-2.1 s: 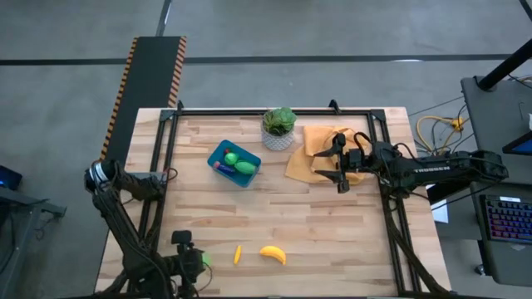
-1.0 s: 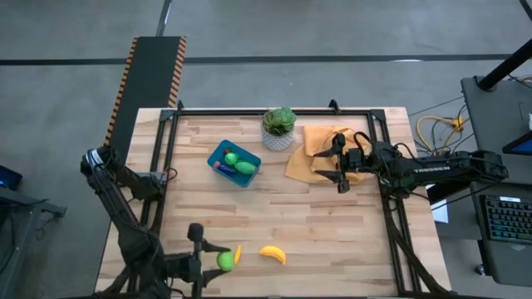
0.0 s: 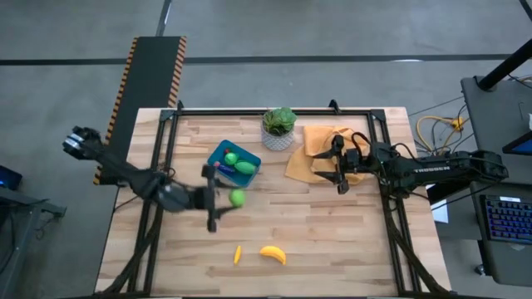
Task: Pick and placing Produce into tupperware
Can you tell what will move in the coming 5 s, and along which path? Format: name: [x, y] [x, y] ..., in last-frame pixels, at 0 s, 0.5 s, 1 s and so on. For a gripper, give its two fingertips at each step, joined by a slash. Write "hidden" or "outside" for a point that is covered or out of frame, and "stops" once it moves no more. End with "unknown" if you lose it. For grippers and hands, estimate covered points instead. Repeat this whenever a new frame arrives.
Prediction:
green lime: [237, 198] [234, 161] [235, 149] [237, 150] [237, 153] [237, 155] stops
robot's left gripper: [238, 187]/[239, 201] [234, 151]/[237, 164] [238, 139]/[241, 149] [239, 142]/[242, 152] [240, 145]/[243, 155] [240, 145]/[243, 157] [241, 147]/[244, 159] [247, 156]/[246, 170] [239, 181]/[232, 199] [241, 199]/[232, 217] [240, 194]/[238, 212]

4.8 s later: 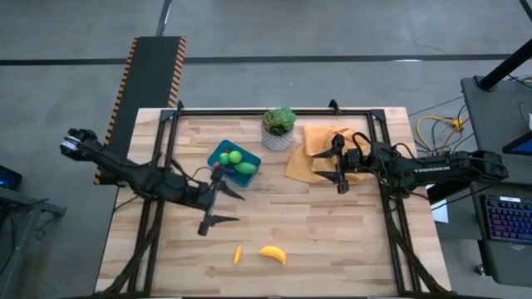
robot's left gripper: [241, 197]/[237, 216] [239, 197]/[240, 212] [234, 220]/[238, 230] [230, 235]/[238, 244] [233, 239]/[243, 248] [233, 238]/[242, 247] [229, 244]/[241, 251] [237, 252]/[249, 258] [234, 254]/[246, 260] stops

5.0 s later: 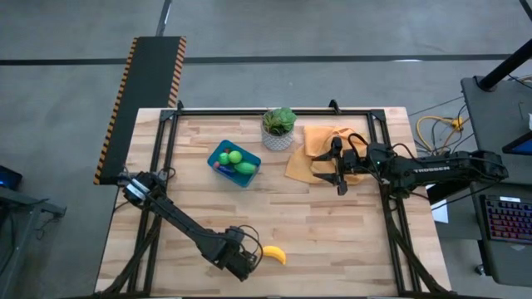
small yellow corn: hidden hidden hidden hidden hidden [283, 262] [274, 246] [259, 219] [236, 175] [229, 154] [227, 151]
robot's left gripper: [232, 253]/[245, 259] [234, 255]/[241, 258] [236, 259]/[239, 261] [237, 263]/[237, 263] [243, 263]/[243, 263] [272, 262]/[272, 262] [281, 247]/[281, 247] [261, 214]/[261, 215] [236, 175]/[236, 175] [231, 154]/[231, 154] [229, 151]/[229, 151]

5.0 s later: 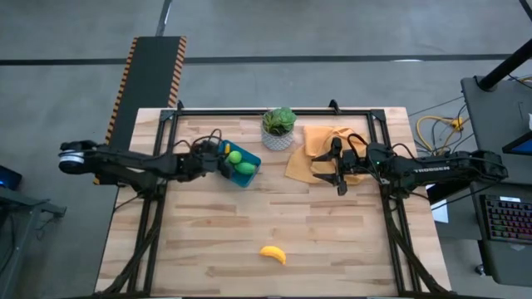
robot's left gripper: [229, 151]/[229, 151] [228, 149]/[228, 149] [226, 150]/[226, 150] [225, 150]/[227, 151] [227, 148]/[232, 151] [256, 163]/[255, 169] [256, 164]/[254, 172] [263, 168]/[258, 189] [273, 184]/[266, 207] [275, 202]/[270, 224] [268, 219]/[262, 239]

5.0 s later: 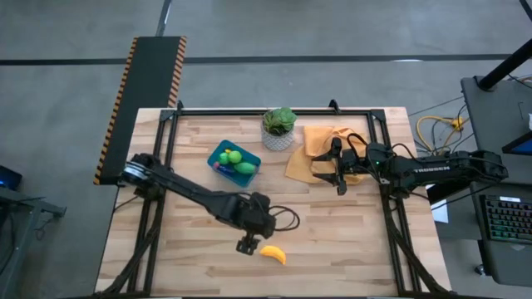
robot's left gripper: [268, 219]/[262, 239] [271, 228]/[268, 248] [270, 236]/[270, 256] [271, 236]/[270, 257] [271, 240]/[271, 260] [275, 238]/[275, 258] [275, 240]/[275, 255] [275, 244]/[275, 251] [276, 244]/[275, 251] [275, 232]/[275, 240] [265, 209]/[266, 217]

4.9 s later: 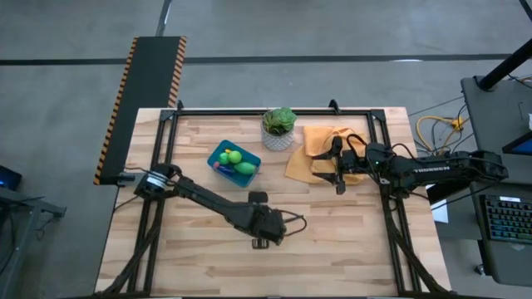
robot's left gripper: [268, 215]/[268, 222] [258, 189]/[259, 196] [238, 164]/[239, 170] [226, 161]/[228, 167] [229, 165]/[230, 171] [229, 165]/[231, 174] [242, 159]/[244, 171] [261, 160]/[261, 177] [231, 154]/[234, 169] [208, 151]/[212, 165] [203, 156]/[206, 166]

